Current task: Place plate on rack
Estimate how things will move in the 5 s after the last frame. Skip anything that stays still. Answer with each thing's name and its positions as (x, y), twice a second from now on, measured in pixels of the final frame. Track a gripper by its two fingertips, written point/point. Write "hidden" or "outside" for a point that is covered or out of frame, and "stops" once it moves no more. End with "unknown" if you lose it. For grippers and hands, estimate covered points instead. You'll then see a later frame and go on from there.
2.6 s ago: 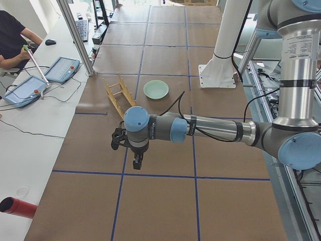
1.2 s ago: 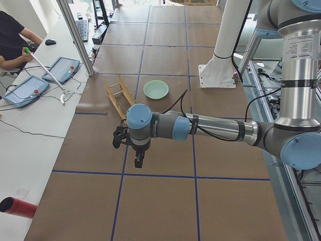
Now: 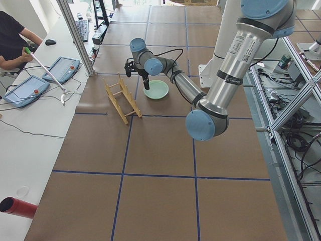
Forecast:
light green plate: (156, 89) (156, 89) (156, 89) (156, 89) (156, 89) (156, 90) (151, 84) (139, 66) (124, 58) (109, 57) (106, 61)
robot's left gripper: (148, 90)/(147, 79) (155, 84)/(153, 76) (155, 84)/(153, 76) (156, 85)/(154, 78) (155, 86)/(153, 81) (154, 85)/(154, 83) (150, 77)/(150, 77) (137, 53)/(137, 53) (124, 40)/(124, 40) (109, 40)/(109, 39) (105, 48)/(105, 47)

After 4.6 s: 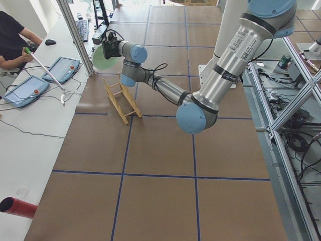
light green plate: (105, 57) (107, 62) (109, 68) (111, 73) (112, 77) stops
robot's left gripper: (107, 42)/(107, 42) (106, 49)/(106, 49) (109, 55)/(109, 54) (112, 60)/(112, 59) (113, 64)/(113, 64) (113, 67)/(113, 67) (113, 69)/(113, 62) (109, 70)/(107, 56) (99, 93)/(100, 78) (99, 130)/(106, 116) (130, 164)/(134, 147)

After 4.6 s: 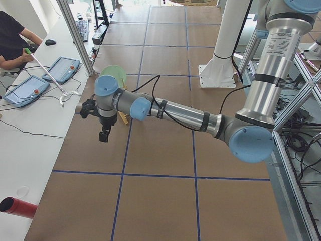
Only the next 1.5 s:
robot's left gripper: (107, 142)/(113, 127) (135, 166)/(138, 148) (139, 164)/(142, 146) (141, 166)/(143, 148)

